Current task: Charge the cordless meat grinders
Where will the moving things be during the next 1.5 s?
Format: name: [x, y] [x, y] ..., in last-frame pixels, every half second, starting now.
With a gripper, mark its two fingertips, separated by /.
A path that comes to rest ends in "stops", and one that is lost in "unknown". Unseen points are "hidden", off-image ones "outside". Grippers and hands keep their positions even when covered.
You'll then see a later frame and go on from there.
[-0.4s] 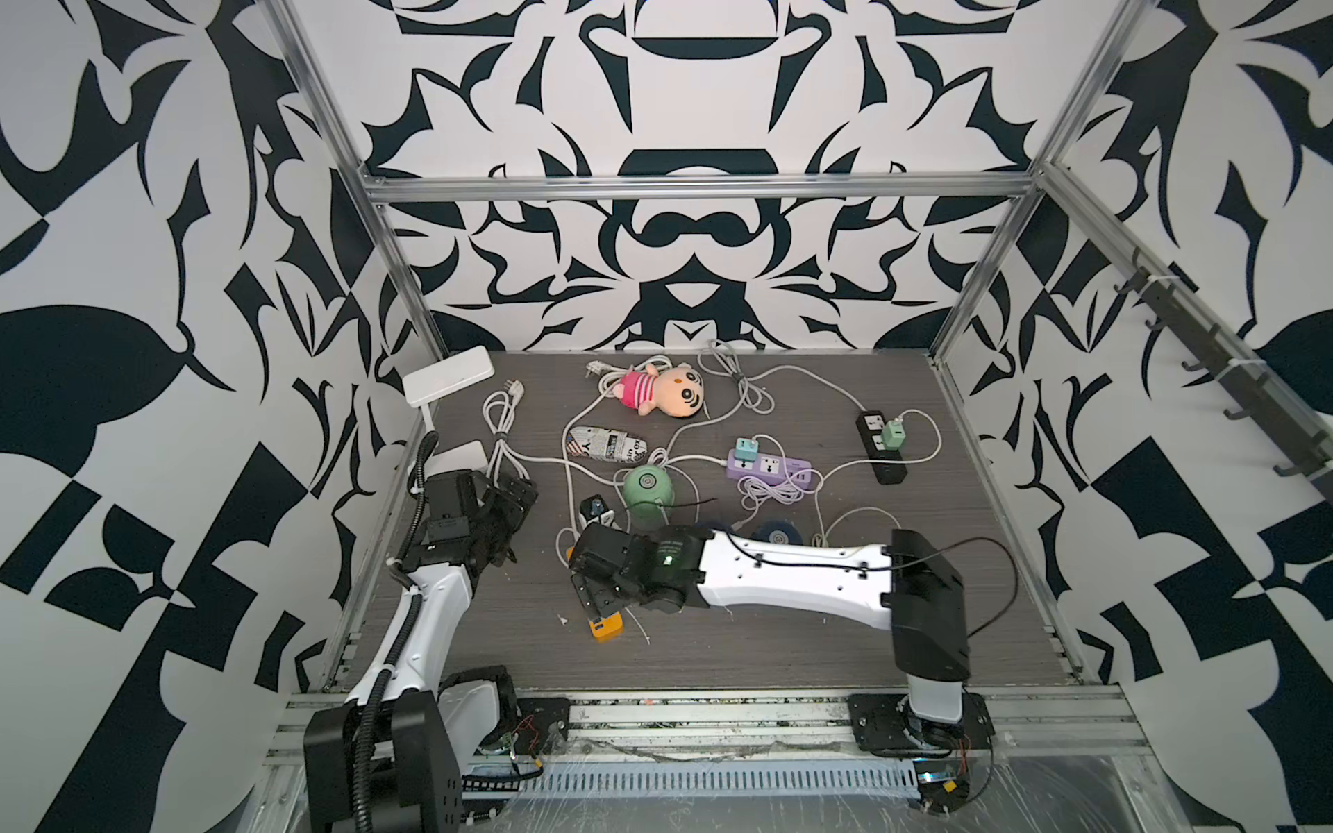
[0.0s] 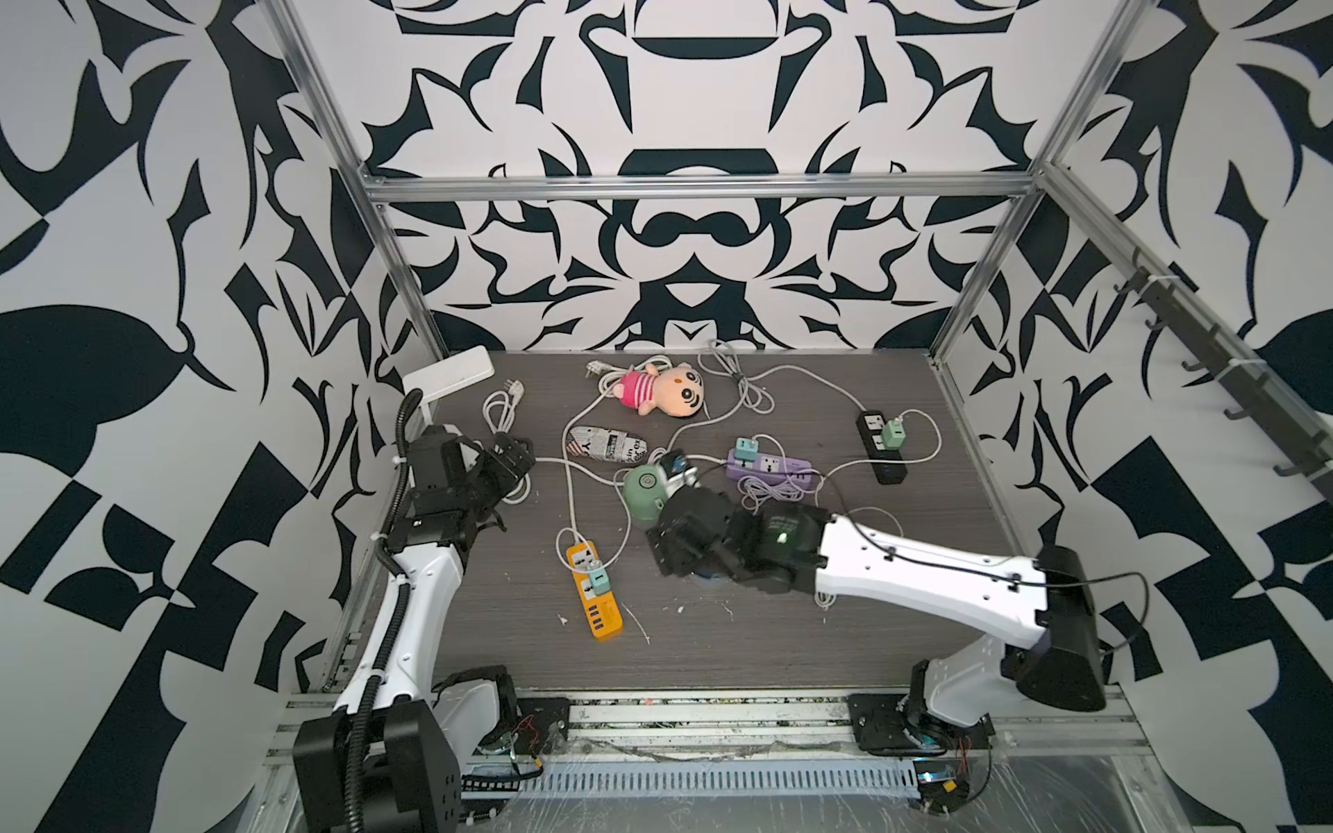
robot's left gripper: [499, 482]/[531, 445] [487, 410]/[536, 396] [477, 490]/[525, 477] [485, 478]/[533, 469]
robot's right gripper: [649, 536]/[693, 515] [793, 415]/[852, 406] [854, 490]/[906, 492] [857, 478]/[909, 485]

